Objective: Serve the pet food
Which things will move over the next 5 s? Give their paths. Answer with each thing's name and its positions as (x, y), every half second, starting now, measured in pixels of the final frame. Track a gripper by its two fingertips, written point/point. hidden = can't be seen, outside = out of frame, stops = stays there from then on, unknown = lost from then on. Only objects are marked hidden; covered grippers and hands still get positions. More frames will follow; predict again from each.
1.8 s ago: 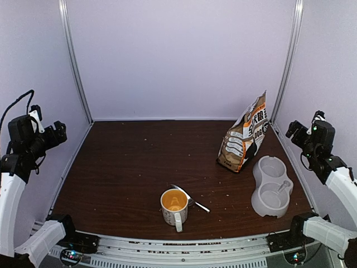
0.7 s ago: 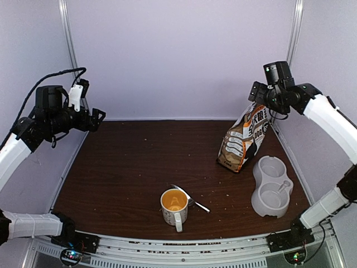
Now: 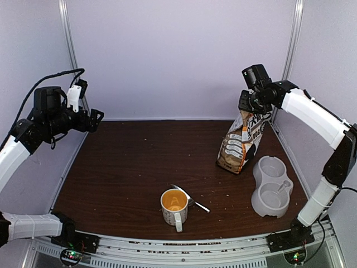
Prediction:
brown and white dog food bag: (243, 138) (227, 142) (212, 146) stops
robot's left gripper: (83, 109)/(103, 115) (84, 110)/(104, 116) (107, 108)/(126, 112) (160, 98)/(177, 99) (171, 101)/(188, 102) (171, 101)/(189, 102) (171, 101)/(188, 102) (170, 102)/(188, 103) (169, 103)/(186, 104) (169, 108)/(185, 107) (195, 121)/(207, 120)
robot's right gripper: (247, 106)/(247, 106) (218, 113)/(218, 113) (207, 108)/(219, 110) (228, 102)/(235, 103) (225, 115)/(229, 115) (228, 118)/(232, 118) (228, 118)/(233, 118) (227, 120)/(229, 120) (227, 121)/(227, 121) (205, 132)/(205, 132) (212, 130)/(212, 130)

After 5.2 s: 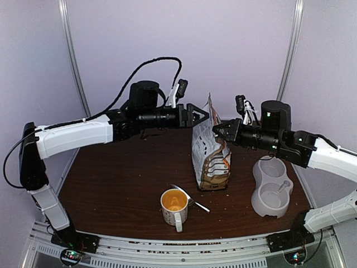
robot's left gripper: (200, 118)/(209, 116) (206, 120)/(214, 119) (209, 124)/(215, 123) (210, 122)/(216, 120) (212, 126)/(218, 125) (213, 127)/(218, 125) (214, 128)/(218, 127) (217, 130)/(220, 129) (219, 129)/(221, 128) (222, 127)/(222, 127) (222, 126)/(222, 126)
robot's right gripper: (213, 129)/(213, 129) (216, 131)/(216, 131) (218, 131)/(218, 131) (219, 132)/(219, 132) (221, 133)/(221, 133) (222, 133)/(222, 133) (222, 134)/(222, 134) (222, 135)/(223, 135) (222, 137)/(222, 137) (222, 136)/(222, 136) (226, 124)/(232, 124)

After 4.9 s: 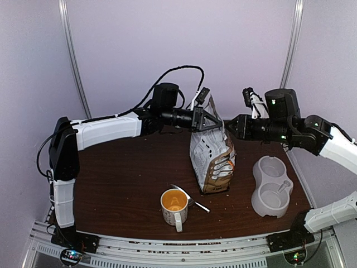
robot's left gripper: (222, 126)/(222, 126) (220, 126)/(220, 126) (220, 126)/(220, 126) (220, 127)/(220, 126) (219, 127)/(219, 127) (218, 128)/(218, 128) (215, 134)/(215, 134) (208, 123)/(214, 120) (209, 126)/(215, 123) (213, 128)/(217, 126) (217, 127)/(217, 127)
robot's right gripper: (226, 126)/(232, 126) (222, 120)/(227, 120) (220, 116)/(225, 116) (217, 116)/(222, 115) (218, 116)/(220, 116) (220, 117)/(220, 117) (226, 117)/(226, 117) (215, 118)/(215, 118) stops

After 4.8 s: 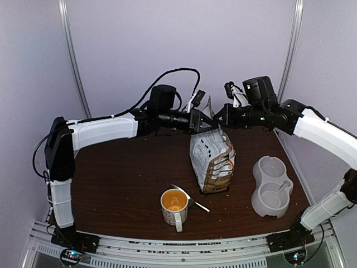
robot's left gripper: (216, 127)/(217, 127) (218, 127)/(218, 127) (216, 127)/(216, 127) (211, 126)/(211, 125) (208, 127)/(209, 127) (207, 125)/(207, 125) (202, 122)/(207, 121) (204, 127)/(208, 126) (211, 126)/(211, 126) (210, 126)/(210, 126) (206, 129)/(209, 128)
robot's right gripper: (214, 119)/(214, 119) (220, 120)/(220, 120) (225, 120)/(225, 120) (222, 122)/(225, 122) (218, 126)/(223, 125) (215, 127)/(215, 127) (208, 129)/(208, 129) (208, 130)/(208, 130) (211, 130)/(211, 130) (218, 127)/(218, 127) (214, 128)/(214, 128)

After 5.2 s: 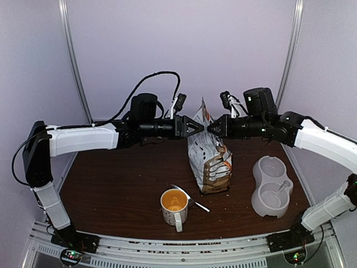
robot's left gripper: (199, 130)/(204, 129) (197, 132)/(203, 130) (198, 141)/(205, 139) (202, 144)/(207, 143) (208, 146)/(210, 145) (211, 144)/(211, 144) (212, 145)/(212, 145) (210, 146)/(210, 146) (202, 137)/(203, 137) (186, 120)/(198, 119) (197, 121)/(214, 120)
robot's right gripper: (208, 129)/(208, 129) (200, 135)/(200, 135) (202, 135)/(202, 135) (204, 137)/(204, 137) (206, 137)/(206, 137) (209, 137)/(209, 137) (213, 137)/(213, 137) (216, 136)/(216, 136) (221, 126)/(221, 126) stops

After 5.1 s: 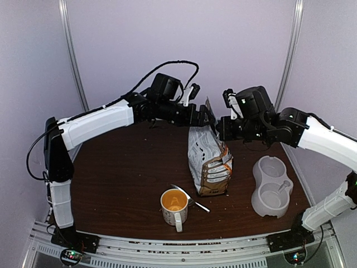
brown and white dog food bag: (210, 151) (210, 151) (208, 150) (194, 144) (185, 143) (181, 143) stops
grey double pet bowl: (272, 186) (272, 186) (272, 186) (272, 186) (272, 186) (272, 186) (271, 186) (266, 181) (260, 177) (255, 173) (255, 173)
robot's left gripper: (198, 122)/(215, 122) (200, 128)/(206, 128) (197, 121)/(197, 121) (178, 109)/(178, 109) (170, 109)/(170, 109) (164, 107)/(164, 107) (141, 93)/(155, 95) (111, 107)/(129, 108) (101, 109)/(119, 108) (133, 97)/(149, 96) (158, 98)/(174, 99)
robot's right gripper: (218, 127)/(218, 127) (220, 128)/(220, 128) (224, 117)/(224, 117) (211, 112)/(211, 112) (198, 113)/(203, 114) (239, 127)/(258, 131) (251, 158)/(268, 163) (234, 151)/(249, 155) (225, 134)/(238, 139) (210, 108)/(227, 112) (185, 99)/(202, 101)

